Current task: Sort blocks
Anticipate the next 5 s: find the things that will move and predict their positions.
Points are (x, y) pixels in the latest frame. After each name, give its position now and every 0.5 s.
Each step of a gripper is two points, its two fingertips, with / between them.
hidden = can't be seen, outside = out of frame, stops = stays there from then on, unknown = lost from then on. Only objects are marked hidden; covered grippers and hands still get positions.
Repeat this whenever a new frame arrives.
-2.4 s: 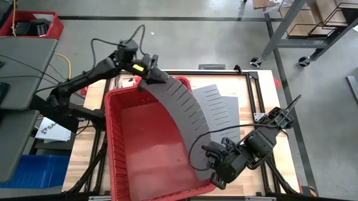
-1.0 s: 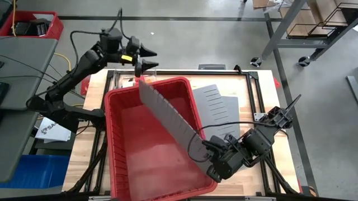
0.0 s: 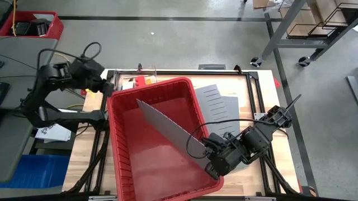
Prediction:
red plastic bin: (159, 142) (160, 142) (160, 142) (164, 141) (167, 141) (170, 140) (170, 140) (174, 140) stops
gray slotted divider: (218, 128) (218, 128) (218, 128) (220, 129) (221, 129) (222, 129) (222, 129) (227, 129) stops
robot's left gripper: (113, 86)/(113, 86) (110, 91)/(110, 91) (112, 91)/(112, 91) (133, 86)/(133, 86) (123, 81)/(123, 81) (119, 110)/(119, 110) (113, 125)/(113, 125) (129, 112)/(129, 112) (124, 101)/(124, 101) (138, 98)/(140, 103) (148, 92)/(145, 100)
robot's right gripper: (210, 159)/(210, 159) (209, 158)/(209, 158) (209, 157)/(209, 157) (209, 157)/(209, 157) (208, 156)/(208, 156) (209, 155)/(209, 155) (208, 153)/(208, 153) (206, 150)/(206, 150) (207, 150)/(207, 150) (208, 152)/(208, 152) (209, 153)/(209, 153)

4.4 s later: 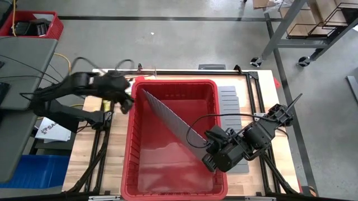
gray slotted divider: (177, 127) (177, 127) (177, 127) (177, 127) (178, 126) (183, 128) (186, 128) (191, 132) (196, 133) (199, 131) (200, 129)
robot's left gripper: (135, 99)/(136, 101) (148, 90)/(146, 100) (152, 94)/(148, 102) (150, 95)/(148, 100) (148, 98)/(148, 98) (153, 81)/(153, 81) (173, 75)/(173, 75) (190, 81)/(190, 81) (193, 83)/(193, 83) (195, 81)/(195, 81) (195, 78)/(195, 78)
robot's right gripper: (208, 152)/(208, 152) (209, 153)/(209, 153) (208, 153)/(208, 153) (208, 153)/(208, 153) (209, 153)/(209, 153) (211, 157)/(211, 157) (204, 167)/(204, 167) (203, 181)/(203, 181) (208, 171)/(208, 171) stops

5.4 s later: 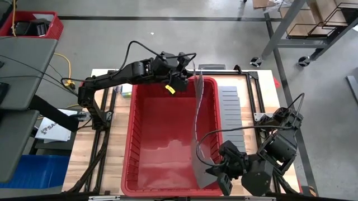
robot's right gripper: (206, 168)/(206, 168) (205, 167)/(205, 167) (205, 167)/(205, 167) (205, 167)/(205, 167) (204, 169)/(204, 169) (202, 174)/(202, 174) (203, 173)/(203, 173) (208, 171)/(208, 171) (208, 171)/(208, 171) (206, 173)/(206, 173) (204, 178)/(204, 178)

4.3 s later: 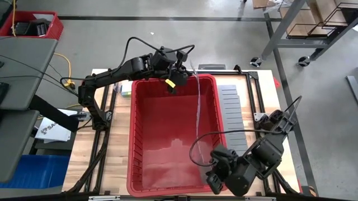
gray slotted divider: (199, 127) (198, 128) (197, 129) (198, 130) (198, 130) (194, 130) stops
robot's left gripper: (192, 76)/(192, 76) (190, 80)/(190, 80) (190, 80)/(190, 80) (192, 82)/(192, 83) (192, 81)/(192, 81) (188, 82)/(188, 82) (188, 85)/(188, 85) (191, 84)/(191, 84) (191, 83)/(191, 83) (185, 85)/(185, 85) (186, 84)/(186, 84)
robot's right gripper: (207, 173)/(207, 173) (205, 177)/(205, 177) (204, 179)/(204, 179) (203, 178)/(203, 178) (204, 179)/(204, 179) (204, 179)/(204, 179) (204, 180)/(204, 180) stops

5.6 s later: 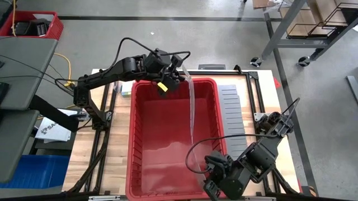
red plastic bin: (176, 139) (175, 139) (174, 139) (174, 140) (175, 139) (176, 139) (175, 139) (172, 137) (172, 134) (172, 131) (172, 130)
gray slotted divider: (193, 128) (193, 130) (192, 132) (189, 133) (188, 133) (187, 132) (186, 133) (186, 132) (187, 129) (189, 125) (189, 123)
robot's left gripper: (184, 80)/(184, 80) (185, 80)/(185, 80) (186, 83)/(186, 83) (188, 83)/(187, 84) (188, 81)/(187, 83) (188, 83)/(187, 84) (188, 84)/(188, 84) (190, 90)/(190, 90) (194, 90)/(194, 90) (194, 85)/(194, 85) (194, 74)/(194, 75)
robot's right gripper: (204, 181)/(204, 181) (204, 181)/(204, 181) (201, 180)/(201, 180) (201, 179)/(201, 179) (197, 189)/(201, 184) (196, 187)/(199, 182) (200, 183)/(200, 183) (199, 179)/(199, 179) (208, 163)/(208, 163) (212, 157)/(212, 157) (212, 156)/(212, 156)

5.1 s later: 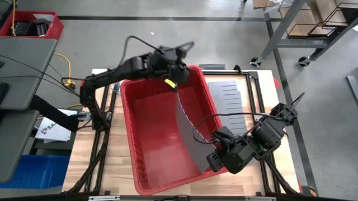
gray slotted divider: (189, 123) (189, 123) (189, 123) (189, 122) (189, 122) (188, 123) (186, 124) (184, 126) (182, 126) (180, 125) (178, 125)
robot's left gripper: (192, 69)/(191, 70) (154, 104)/(154, 104) (164, 143)/(164, 143) (178, 140)/(178, 140) (172, 140)/(172, 140) (162, 143)/(162, 143) (156, 136)/(156, 136) (150, 138)/(150, 138) (154, 136)/(154, 136) (152, 136)/(152, 136) (149, 138)/(149, 138)
robot's right gripper: (213, 156)/(213, 156) (213, 156)/(213, 156) (212, 155)/(212, 155) (209, 153)/(209, 153) (208, 141)/(208, 141) (209, 140)/(209, 140) (210, 145)/(210, 145) (210, 146)/(210, 146) (208, 144)/(208, 144) (207, 143)/(207, 143) (206, 142)/(206, 142)

